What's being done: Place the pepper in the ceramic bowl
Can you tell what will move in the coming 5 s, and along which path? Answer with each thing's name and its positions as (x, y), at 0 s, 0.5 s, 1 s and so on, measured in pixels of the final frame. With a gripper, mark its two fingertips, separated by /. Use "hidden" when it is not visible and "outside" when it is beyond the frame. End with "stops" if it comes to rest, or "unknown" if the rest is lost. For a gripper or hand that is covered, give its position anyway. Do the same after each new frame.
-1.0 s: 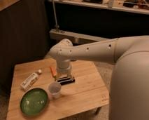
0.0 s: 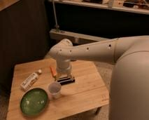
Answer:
robot's right gripper: (57, 78)/(72, 78) (57, 78)/(72, 78) (57, 78)/(72, 78) (57, 78)/(72, 78) (49, 74)/(64, 75) (48, 74)/(63, 74) (50, 72)/(63, 72) (53, 70)/(66, 70) (51, 63)/(65, 62) (46, 60)/(60, 58) (45, 66)/(58, 64)

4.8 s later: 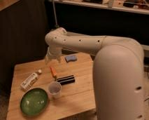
orange toy pepper: (54, 72) (54, 72) (54, 72) (54, 72) (54, 72) (54, 72) (54, 72) (53, 71) (52, 67) (47, 72) (42, 84)
robot's right gripper: (45, 63)/(58, 61) (43, 69)/(55, 66) (43, 69)/(55, 66) (47, 70)/(58, 69) (46, 72)/(57, 70) (46, 72)/(56, 71) (50, 72)/(54, 71) (51, 70)/(52, 70) (51, 65)/(52, 65) (45, 70)/(46, 69) (39, 80)/(41, 80)

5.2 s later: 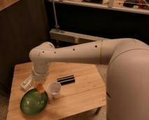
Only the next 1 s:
orange toy pepper: (40, 88) (38, 89) (39, 92)
robot's right gripper: (35, 85)/(41, 83) (28, 90)/(43, 81) (26, 90)/(43, 80)

